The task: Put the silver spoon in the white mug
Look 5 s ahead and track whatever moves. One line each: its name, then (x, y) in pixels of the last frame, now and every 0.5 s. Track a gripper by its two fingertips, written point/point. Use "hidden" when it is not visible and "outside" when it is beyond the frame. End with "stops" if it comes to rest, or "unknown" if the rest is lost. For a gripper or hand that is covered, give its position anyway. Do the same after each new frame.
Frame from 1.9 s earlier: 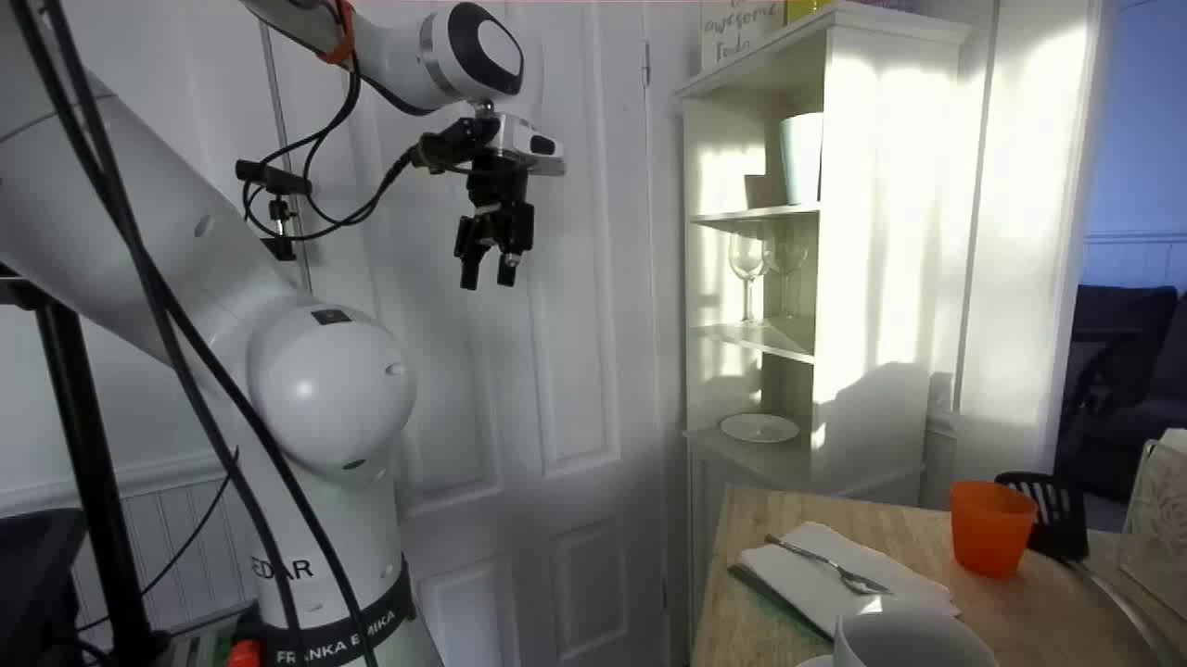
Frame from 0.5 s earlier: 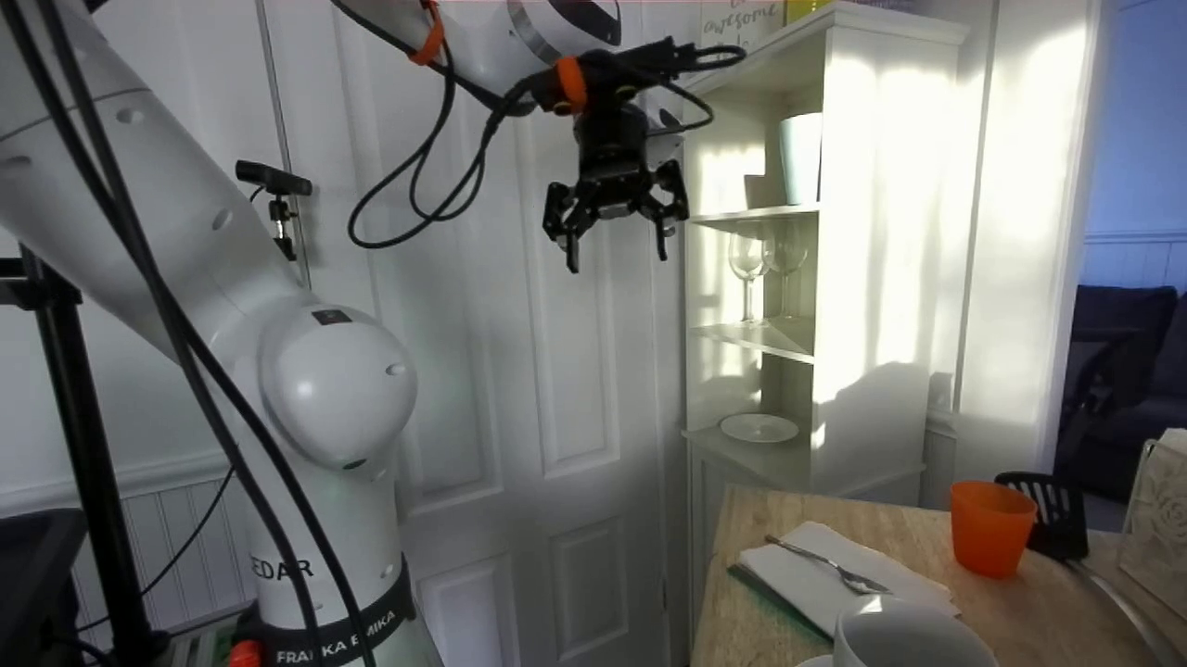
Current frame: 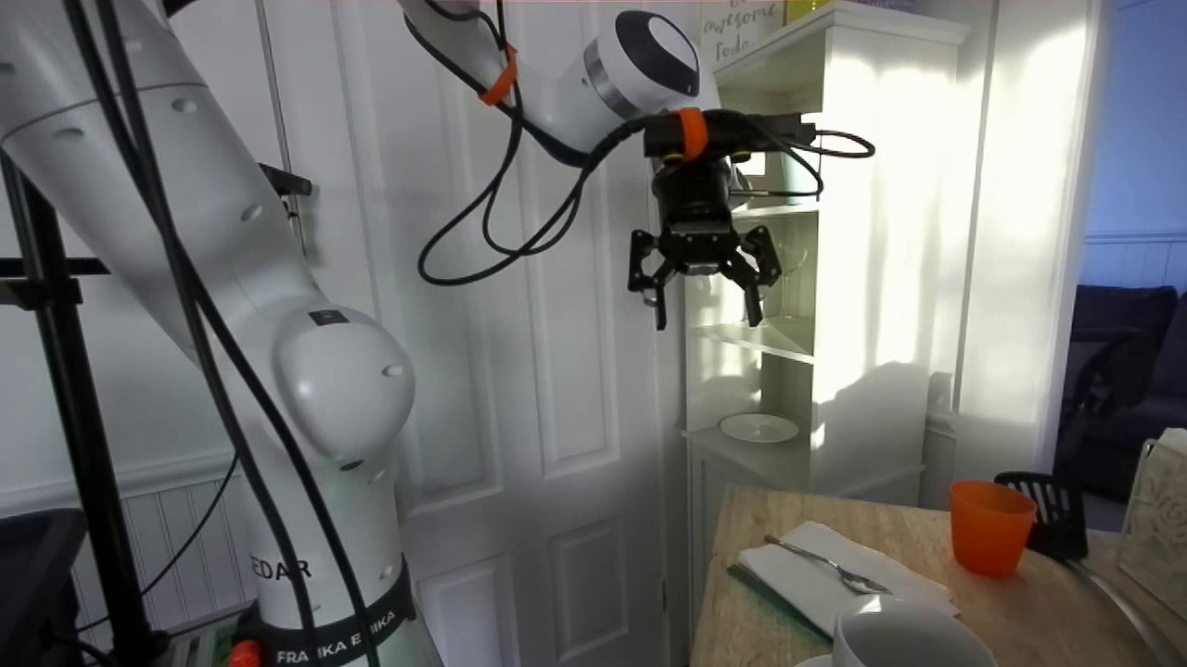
gripper: (756, 319)/(669, 324) (760, 322)/(673, 326) (799, 333)/(720, 343) (873, 418)/(798, 431) (849, 493)/(784, 503) (843, 510)/(779, 518) (845, 513)/(784, 524) (847, 539)/(790, 555) (837, 547)/(780, 565) (831, 540)/(778, 560) (826, 535)/(778, 555)

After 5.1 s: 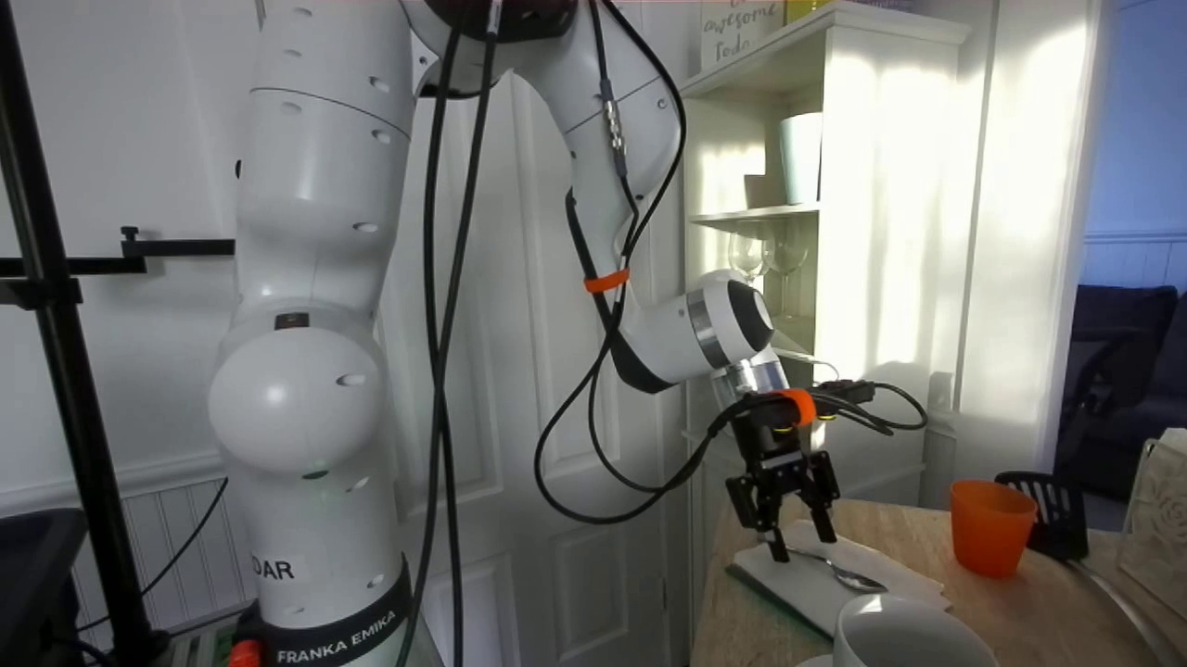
silver spoon: (829, 565) (829, 565) (827, 565) (826, 565) (823, 545) (819, 520) (819, 513) (837, 541) (845, 561) stops
white paper napkin: (838, 580) (838, 580) (838, 579) (837, 578) (832, 571) (825, 562) (823, 561) (829, 572) (838, 580) stops
gripper: (826, 538)/(783, 557) (827, 544)/(791, 560) (821, 552)/(801, 562) (813, 556)/(805, 560) (802, 545)/(801, 546) (798, 513)/(797, 514) (799, 506)/(797, 507) (817, 529)/(815, 530) (825, 560)/(824, 561) (828, 555)/(821, 559) (825, 539)/(797, 556)

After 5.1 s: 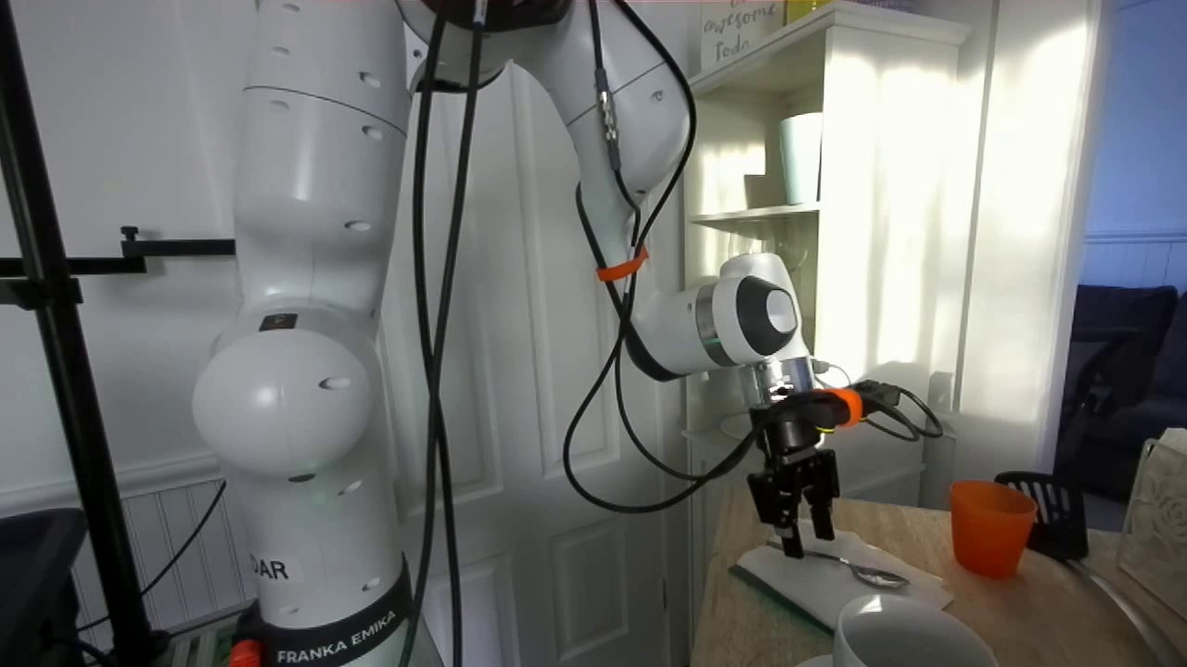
silver spoon: (844, 565) (844, 565) (844, 565) (844, 565) (844, 565) (844, 565) (844, 560) (843, 547) (835, 512) (820, 465) (803, 409)
gripper: (824, 536)/(796, 553) (817, 540)/(802, 550) (819, 543)/(806, 552) (825, 547)/(814, 554) (831, 549)/(817, 558) (832, 552)/(821, 562) (829, 555)/(828, 555) (827, 544)/(826, 544) (822, 507)/(821, 508) (800, 456)/(799, 456) (790, 399)/(789, 399)

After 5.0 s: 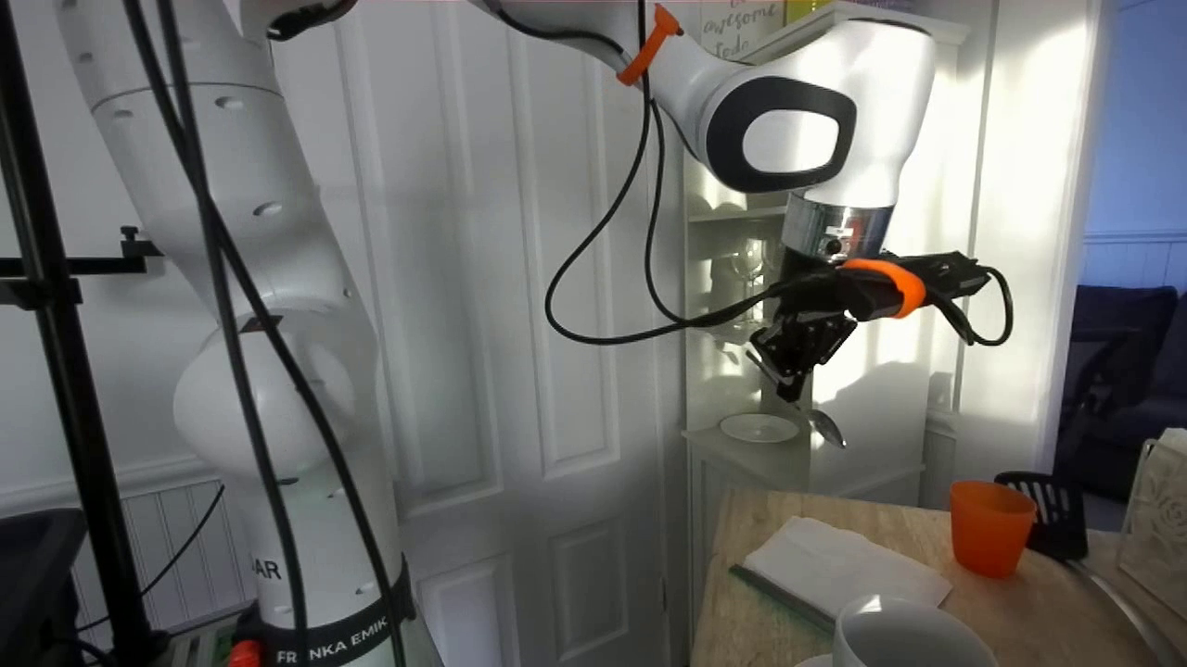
silver spoon: (803, 409) (791, 458) (788, 504) (827, 521) (865, 539) (890, 557) (888, 577) (887, 597) (889, 611) (892, 622) (885, 634)
gripper: (790, 399)/(789, 399) (775, 443)/(773, 443) (771, 480)/(769, 480) (803, 480)/(801, 480) (843, 489)/(841, 489) (874, 536)/(872, 536) (869, 568)/(867, 568) (878, 596)/(876, 596) (889, 618)/(887, 618) (889, 627)/(887, 627) (884, 648)/(882, 648)

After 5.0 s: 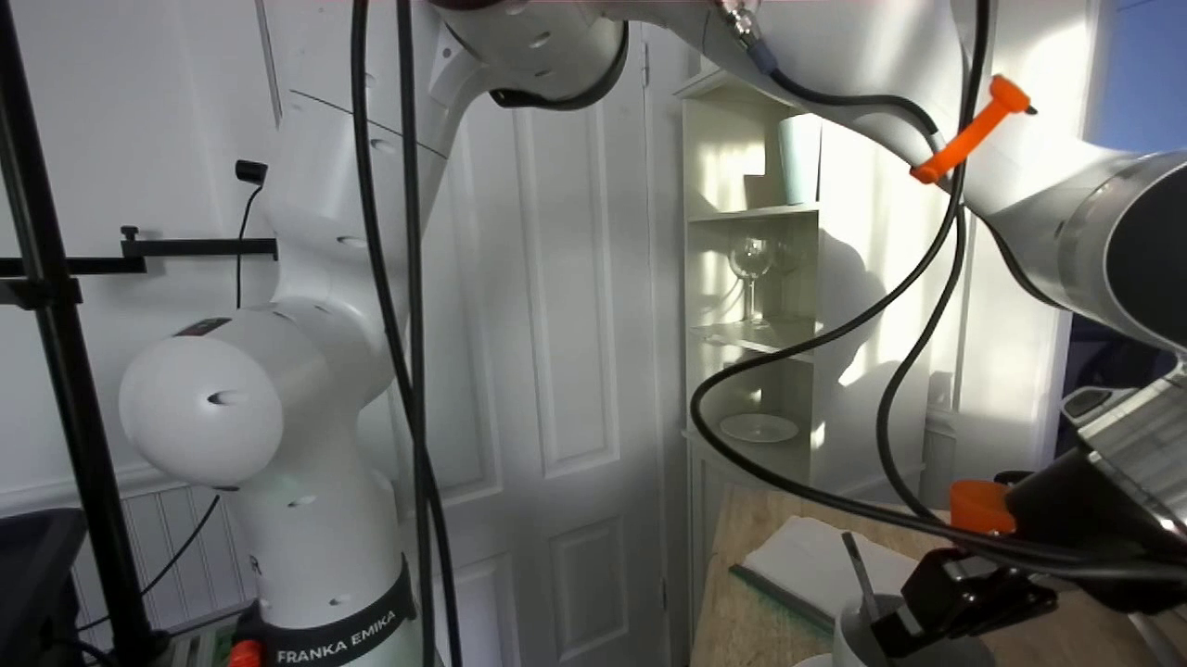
white mug: (913, 643) (928, 648) (935, 646) (940, 643) (934, 640) (927, 636) stops
gripper: (884, 648)/(882, 648) (898, 665)/(896, 665) (922, 665)/(920, 665) (916, 656)/(915, 657) (894, 646)/(894, 647) (883, 649)/(882, 650) (892, 640)/(883, 659) (898, 630)/(887, 654) (885, 624)/(875, 642) (889, 601)/(871, 624) (866, 507)/(820, 539)

